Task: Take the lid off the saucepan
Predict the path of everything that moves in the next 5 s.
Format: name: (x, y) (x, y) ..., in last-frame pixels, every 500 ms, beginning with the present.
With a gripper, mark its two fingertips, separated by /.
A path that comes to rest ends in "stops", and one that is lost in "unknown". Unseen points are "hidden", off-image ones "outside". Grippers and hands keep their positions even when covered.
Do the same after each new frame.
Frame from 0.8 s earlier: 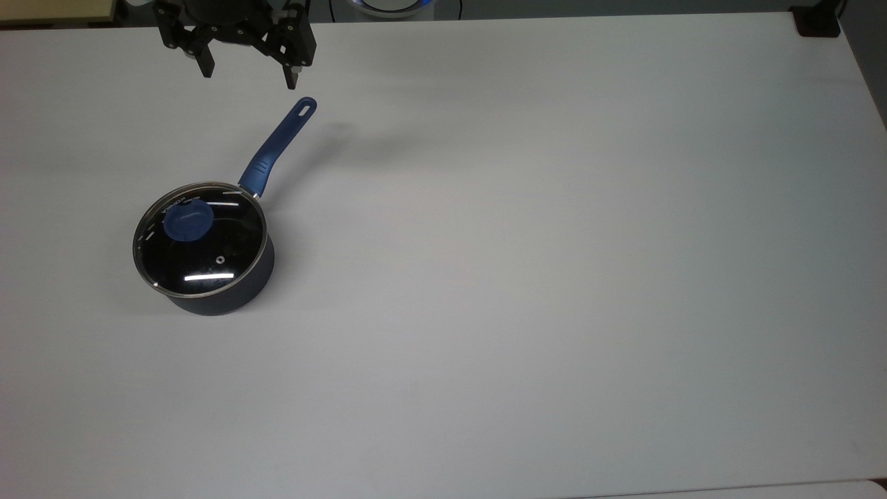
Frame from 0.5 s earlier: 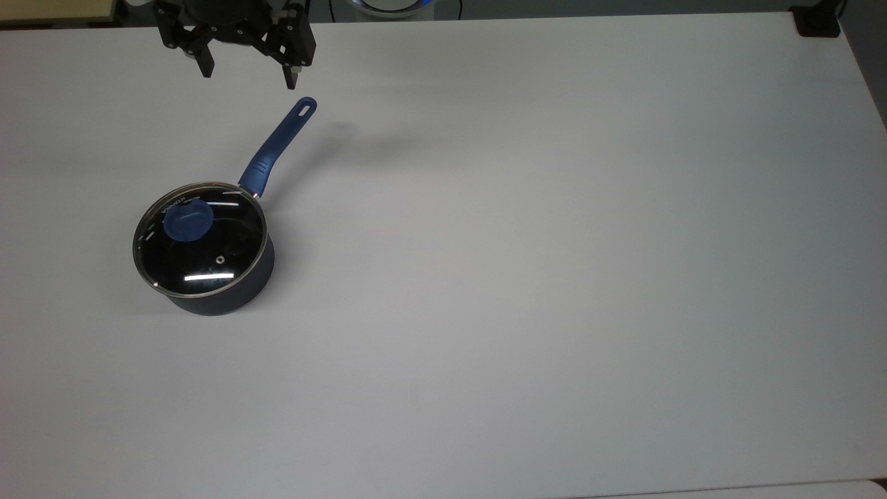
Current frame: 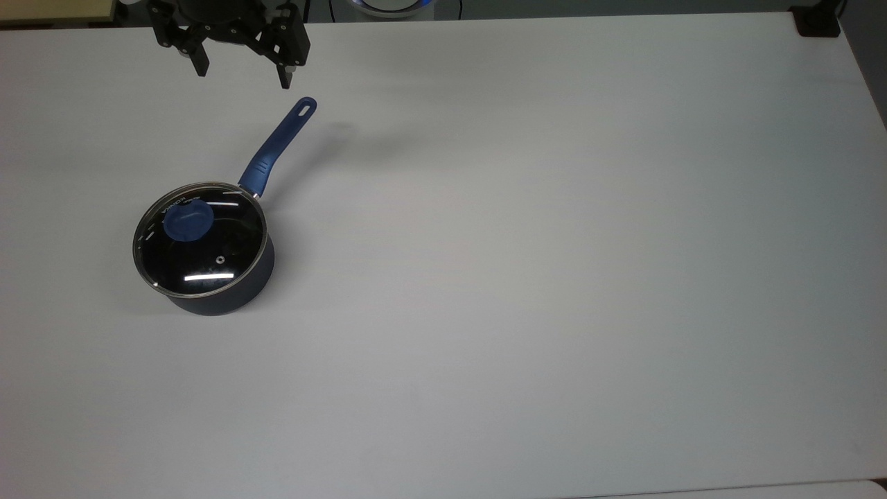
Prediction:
glass lid with blue knob: (198, 237) (198, 237) (198, 239) (197, 241) (198, 241) (209, 240) (196, 228) (155, 203) (101, 175) (107, 161) (138, 157)
gripper: (206, 71)/(282, 82) (170, 111)/(244, 128) (138, 194)/(207, 204) (151, 213)/(220, 218) (163, 222)/(228, 226) (172, 227)/(216, 229) (163, 222)/(208, 221) (128, 199)/(176, 197) (37, 155)/(84, 156) (72, 156)/(113, 154) (110, 145)/(150, 140)

